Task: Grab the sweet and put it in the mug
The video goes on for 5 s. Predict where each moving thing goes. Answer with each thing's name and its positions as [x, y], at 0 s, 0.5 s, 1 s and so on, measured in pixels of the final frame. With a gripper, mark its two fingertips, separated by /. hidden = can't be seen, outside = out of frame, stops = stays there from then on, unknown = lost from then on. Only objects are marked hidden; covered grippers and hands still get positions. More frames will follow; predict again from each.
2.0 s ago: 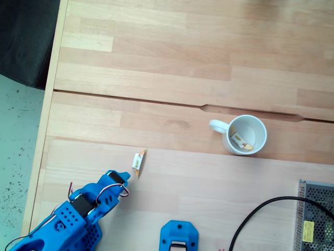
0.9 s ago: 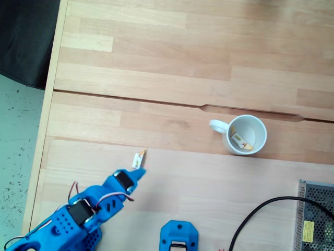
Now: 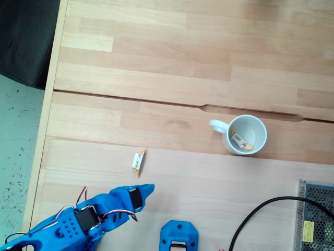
gripper: [152, 187]/[153, 186] [145, 184]/[147, 183] [133, 186]/[135, 185] [135, 182]/[138, 181] [133, 175]/[136, 174] [139, 163]/[141, 162] [136, 164]/[138, 164] [136, 165]/[147, 161] [129, 164]/[150, 156] stops

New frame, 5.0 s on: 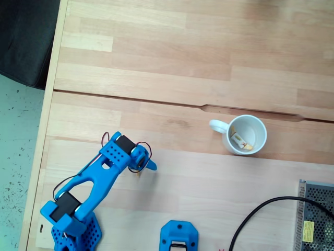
white and gold wrapped sweet: [138, 162] [138, 162] [138, 162] [149, 159] [159, 157] [189, 166] [219, 166] [247, 161] [248, 160] [250, 156] [243, 137]
gripper: [128, 163]/[149, 156] [129, 162]/[150, 155] [129, 162]/[145, 156] [130, 160]/[136, 158] [140, 153]/[145, 152] [189, 162]/[194, 163] [224, 164]/[228, 162] [246, 158]/[250, 156] [247, 158]/[250, 156] [252, 156]/[255, 154] [247, 141]/[249, 138]

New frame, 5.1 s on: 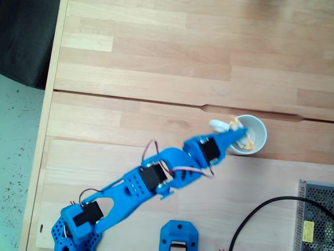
white and gold wrapped sweet: [242, 133] [245, 137] [248, 142] [249, 143] [249, 143] [247, 141] [240, 135] [234, 128] [232, 128] [230, 130] [239, 142]
gripper: [240, 128]/[242, 126] [245, 135]/[248, 133] [247, 138]/[249, 136] [250, 144]/[253, 142] [250, 144]/[253, 142] [248, 141]/[252, 139] [248, 140]/[252, 139] [237, 126]/[240, 124] [231, 126]/[235, 124] [231, 127]/[234, 125] [238, 140]/[242, 138]

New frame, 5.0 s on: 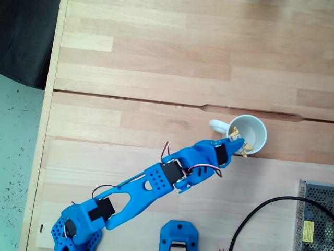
white and gold wrapped sweet: [239, 142] [239, 143] [239, 143] [244, 141] [246, 137] [242, 134] stops
gripper: [238, 140]/[242, 138] [239, 141]/[243, 139] [239, 141]/[243, 139] [247, 137]/[251, 135] [246, 138]/[250, 136] [247, 138]/[258, 132] [245, 138]/[248, 137] [192, 150]/[194, 149] [144, 157]/[145, 156] [109, 154]/[109, 152] [98, 144]/[97, 142]

